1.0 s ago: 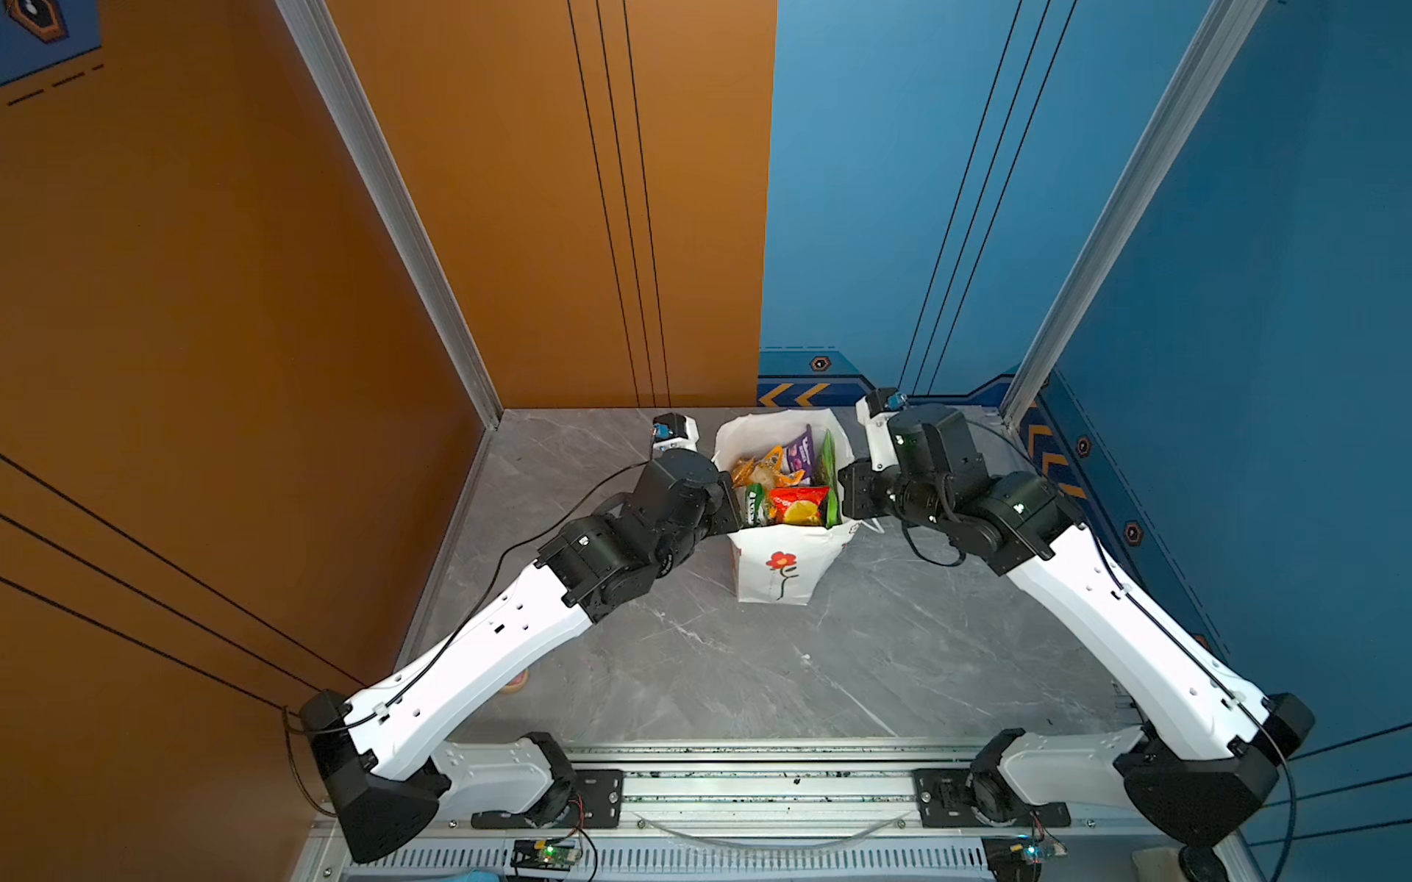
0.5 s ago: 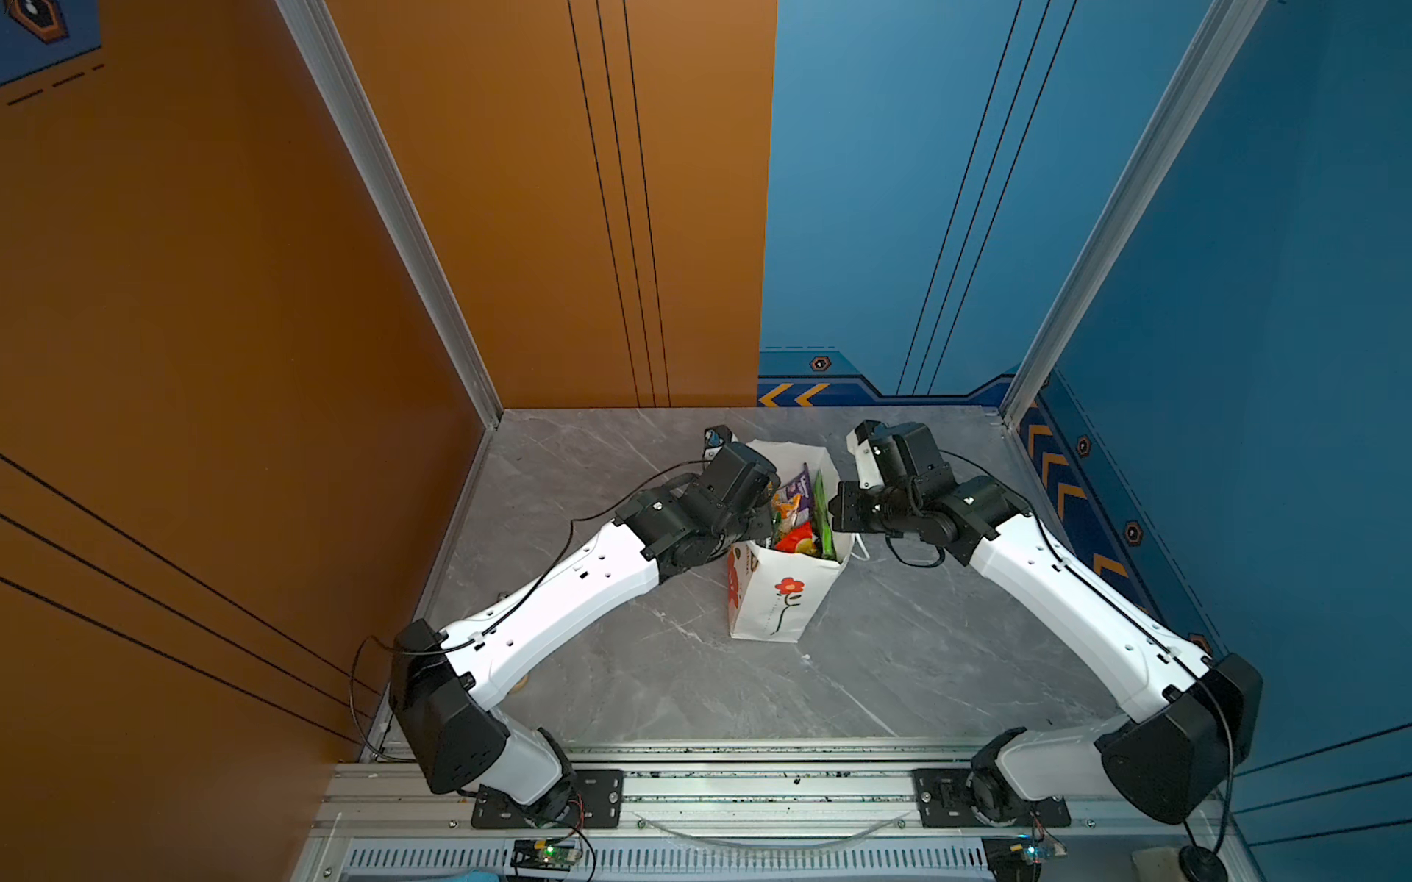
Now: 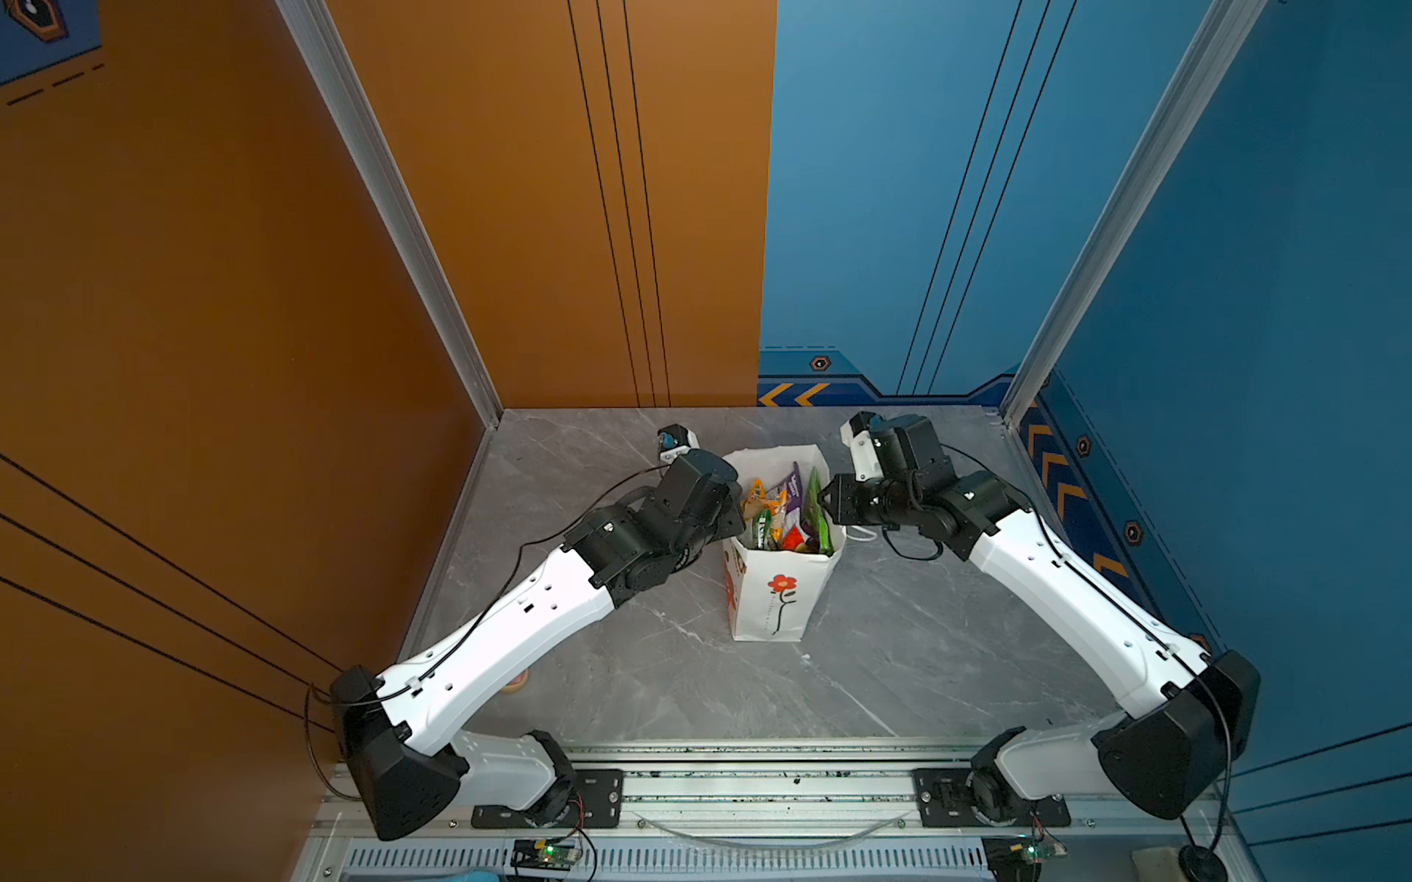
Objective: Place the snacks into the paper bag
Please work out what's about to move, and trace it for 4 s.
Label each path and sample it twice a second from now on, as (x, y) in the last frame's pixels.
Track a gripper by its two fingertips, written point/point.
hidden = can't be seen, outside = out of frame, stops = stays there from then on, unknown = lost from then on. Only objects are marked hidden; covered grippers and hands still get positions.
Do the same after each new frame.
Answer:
robot's left gripper: (710, 501)/(734, 494) (651, 499)/(712, 482) (536, 541)/(601, 519) (505, 560)/(565, 541) (548, 557)/(601, 554) (549, 532)/(602, 529) stops
robot's right gripper: (818, 498)/(828, 498) (811, 480)/(850, 482) (933, 468)/(993, 488) (977, 521)/(1037, 555) (977, 546)/(1037, 576) (944, 539)/(1002, 556) (936, 530)/(993, 542) stops

